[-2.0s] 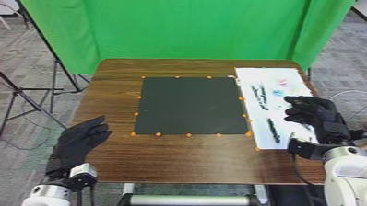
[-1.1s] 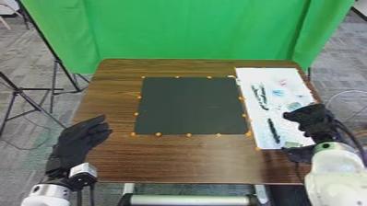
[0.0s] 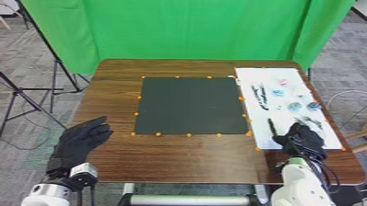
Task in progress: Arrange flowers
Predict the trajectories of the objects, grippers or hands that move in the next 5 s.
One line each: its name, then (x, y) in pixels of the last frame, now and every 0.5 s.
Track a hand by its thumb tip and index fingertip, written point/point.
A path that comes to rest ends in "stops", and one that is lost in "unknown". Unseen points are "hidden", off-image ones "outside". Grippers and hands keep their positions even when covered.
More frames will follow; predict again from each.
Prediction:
right black-gloved robot hand: (274, 138)/(289, 135) (271, 138)/(284, 134) (268, 137)/(281, 132) (266, 136)/(277, 129) (266, 135)/(275, 129) (269, 135)/(276, 130) (271, 135)/(278, 129) (271, 132)/(279, 127) (273, 128)/(282, 123) (272, 132)/(281, 126) (266, 138)/(275, 129)

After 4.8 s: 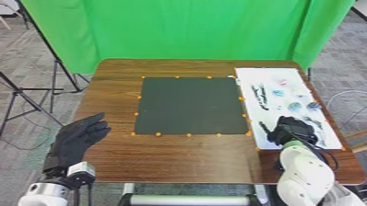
dark green leafy stem: (269, 133) (269, 133) (270, 133) hidden hidden hidden hidden hidden hidden hidden (153, 127)
left black-gloved robot hand: (103, 114)/(107, 123) (103, 114)/(106, 123) (102, 113)/(105, 122) (102, 113)/(105, 122) (101, 113)/(104, 122) (100, 114)/(103, 122) (96, 114)/(100, 123) (88, 117)/(92, 126) (83, 119)/(86, 128) (90, 114)/(93, 123) (90, 109)/(93, 118)
right black-gloved robot hand: (268, 138)/(278, 129) (261, 137)/(270, 129) (263, 135)/(270, 128) (267, 132)/(273, 126) (268, 131)/(275, 125) (267, 132)/(275, 125) (264, 117)/(271, 110) (220, 110)/(225, 102) (170, 110)/(174, 101) (146, 118)/(150, 110) (151, 120)/(154, 110)

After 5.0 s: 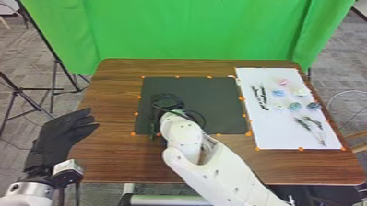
left black-gloved robot hand: (90, 109)/(93, 118) (89, 118)/(92, 127) (91, 117)/(94, 126) (92, 117)/(96, 125) (94, 116)/(97, 124) (96, 115)/(99, 124) (90, 122)/(93, 131) stops
right black-gloved robot hand: (151, 120)/(154, 110) (140, 118)/(146, 105) (140, 137)/(147, 122) (142, 137)/(148, 122) (144, 137)/(149, 122) (146, 136)/(150, 122) (140, 129)/(144, 114) (194, 125)/(201, 115) (263, 123)/(274, 119) (296, 125)/(308, 123) (306, 131)/(317, 127)

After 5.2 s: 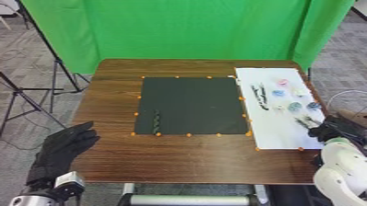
branching light green sprig: (310, 128) (311, 129) (319, 123) (268, 98) (213, 107) (194, 114) (184, 117) stops
right black-gloved robot hand: (310, 133)/(321, 128) (313, 136)/(321, 130) (314, 129)/(322, 123) (270, 105)/(277, 100) (213, 112)/(217, 105) (191, 122)/(195, 115) (182, 123)/(185, 115) (181, 122)/(182, 113) (192, 113)/(197, 105) (206, 103)/(215, 96) (226, 94)/(236, 89)

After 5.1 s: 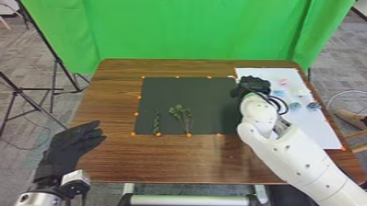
left black-gloved robot hand: (99, 122)/(102, 131) (99, 122)/(102, 131) (101, 122)/(104, 131) (104, 121)/(106, 130) (104, 121)/(107, 130) (104, 121)/(107, 130) (104, 124)/(107, 132) (105, 124)/(108, 133) stops
right black-gloved robot hand: (231, 93)/(240, 88) (244, 95)/(253, 90) (253, 102)/(261, 95) (253, 102)/(261, 96) (254, 101)/(261, 94) (256, 100)/(261, 93) (254, 99)/(260, 93) (255, 87)/(263, 81) (254, 92)/(261, 86) (254, 97)/(260, 90) (253, 98)/(259, 92)

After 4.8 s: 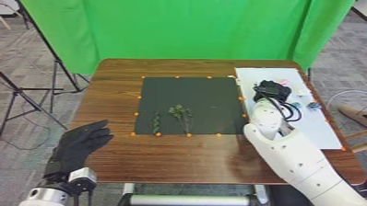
forked dark green stem: (262, 96) (262, 95) (260, 80) (241, 95) (227, 108) (214, 117) (213, 117) (209, 118) (208, 118) stops
right black-gloved robot hand: (254, 98)/(260, 92) (252, 98)/(258, 92) (251, 85)/(257, 79) (233, 102)/(239, 95) (222, 115)/(227, 107) (212, 126)/(217, 117) (212, 125)/(216, 117) (208, 127)/(217, 116) (226, 118)/(236, 109) (245, 108)/(255, 101) (268, 110)/(278, 104)

